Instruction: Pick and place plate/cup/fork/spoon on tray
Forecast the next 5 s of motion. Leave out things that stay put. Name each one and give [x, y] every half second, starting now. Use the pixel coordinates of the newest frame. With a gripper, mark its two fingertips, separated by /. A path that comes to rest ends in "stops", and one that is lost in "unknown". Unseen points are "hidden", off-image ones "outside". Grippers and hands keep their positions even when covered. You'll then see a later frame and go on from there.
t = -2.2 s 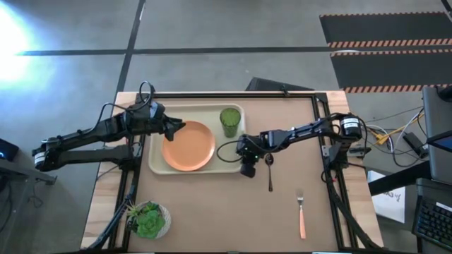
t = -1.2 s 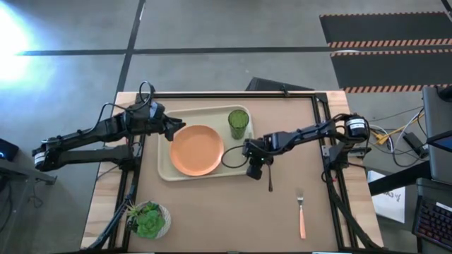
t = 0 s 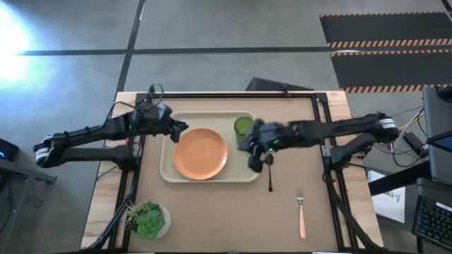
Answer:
robot's left gripper: [186, 123]/[188, 125] [199, 138]/[199, 138] [208, 143]/[208, 143] [207, 143]/[207, 143] [196, 155]/[196, 155] [189, 173]/[189, 173] [192, 173]/[192, 173] [214, 140]/[214, 140] [217, 132]/[217, 132] [222, 123]/[223, 130] [230, 123]/[229, 131]
robot's right gripper: [238, 146]/[238, 146] [256, 125]/[256, 125] [251, 130]/[251, 130] [252, 131]/[252, 131] [252, 131]/[252, 131] [252, 131]/[252, 131] [252, 131]/[252, 131] [254, 132]/[254, 132] [280, 113]/[280, 113] [276, 115]/[276, 115] [288, 109]/[288, 109]

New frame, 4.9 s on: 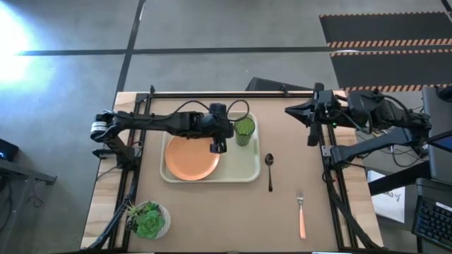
green cup: [244, 131] [244, 131] [244, 131] [244, 131] [244, 131] [244, 130] [243, 128] hidden [177, 109] [179, 114] [181, 116]
robot's left gripper: [229, 123]/[229, 131] [234, 131]/[232, 138] [239, 127]/[237, 135] [239, 131]/[237, 138] [239, 131]/[236, 138] [241, 132]/[239, 136] [240, 132]/[240, 132] [215, 109]/[215, 109] [183, 105]/[183, 105] [182, 116]/[182, 116] [184, 113]/[184, 113]

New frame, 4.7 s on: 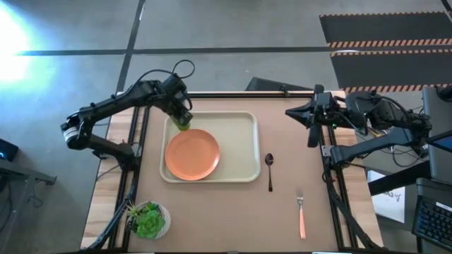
robot's left gripper: [184, 113]/[184, 113] [183, 115]/[183, 115] [186, 115]/[186, 115] [187, 116]/[187, 116] [187, 115]/[187, 115] [190, 114]/[191, 115] [191, 102]/[193, 105] [180, 106]/[181, 108] [169, 103]/[171, 106] stops
robot's right gripper: [286, 112]/[286, 112] [285, 113]/[285, 113] [285, 113]/[285, 113] [285, 112]/[285, 112] [284, 112]/[284, 112] [284, 112]/[284, 112] [281, 116]/[281, 116] [240, 147]/[240, 147] [214, 163]/[214, 163] [205, 167]/[205, 167] [216, 169]/[216, 169]

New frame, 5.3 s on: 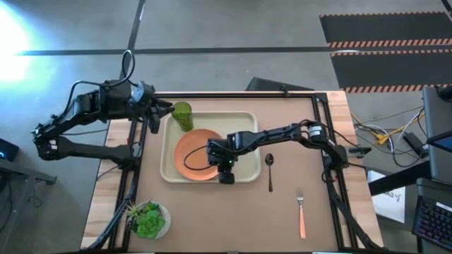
robot's right gripper: [218, 171]/[218, 171] [221, 173]/[221, 173] [221, 163]/[221, 163] [258, 158]/[258, 158] [270, 172]/[271, 171] [270, 180]/[275, 176] [262, 179]/[267, 175] [267, 175]/[272, 171] [266, 175]/[273, 173] [263, 175]/[270, 173] [266, 172]/[273, 170]

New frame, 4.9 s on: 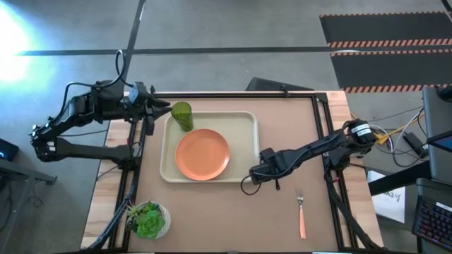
dark metal spoon: [273, 171] [273, 171] [273, 171] [273, 171] [272, 169] [263, 160] [254, 151] [245, 144] [237, 149] stops
robot's right gripper: [263, 173]/[270, 171] [271, 171]/[277, 169] [272, 172]/[279, 169] [270, 176]/[276, 174] [270, 174]/[275, 173] [273, 173]/[273, 173] [266, 153]/[266, 153] [244, 148]/[244, 148] [233, 151]/[233, 151] [237, 154]/[237, 154] [237, 154]/[237, 154]

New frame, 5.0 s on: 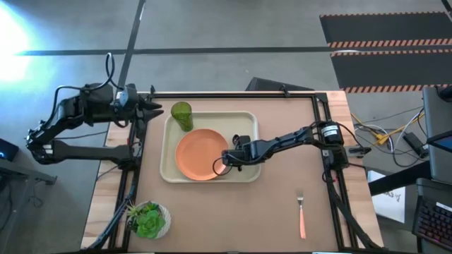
robot's right gripper: [237, 154]/[237, 154] [237, 154]/[237, 154] [237, 155]/[237, 154] [247, 148]/[248, 148] [259, 182]/[261, 181] [283, 205]/[289, 203] [296, 221]/[304, 221] [298, 219]/[305, 219] [300, 214]/[307, 214] [297, 216]/[303, 216] [299, 216]/[300, 216]

